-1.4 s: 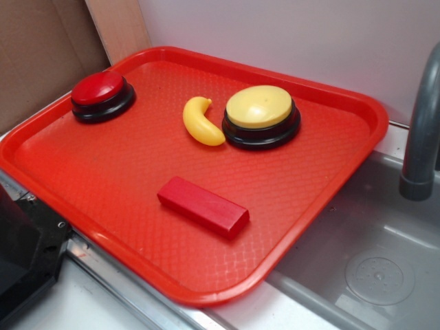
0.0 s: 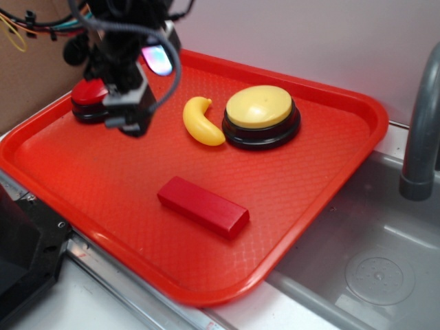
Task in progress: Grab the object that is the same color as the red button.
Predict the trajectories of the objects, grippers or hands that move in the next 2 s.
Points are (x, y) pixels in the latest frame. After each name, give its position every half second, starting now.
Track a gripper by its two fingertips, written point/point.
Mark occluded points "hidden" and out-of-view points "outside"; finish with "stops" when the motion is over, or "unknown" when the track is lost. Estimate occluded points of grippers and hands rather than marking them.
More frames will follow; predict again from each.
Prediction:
red rectangular block: (203, 207) (203, 207) (205, 207) (198, 181) (182, 138)
black robot gripper: (140, 129)/(164, 76) (162, 188)/(198, 141) (182, 225)/(221, 186) (182, 200)/(210, 169) (172, 154)/(188, 132)

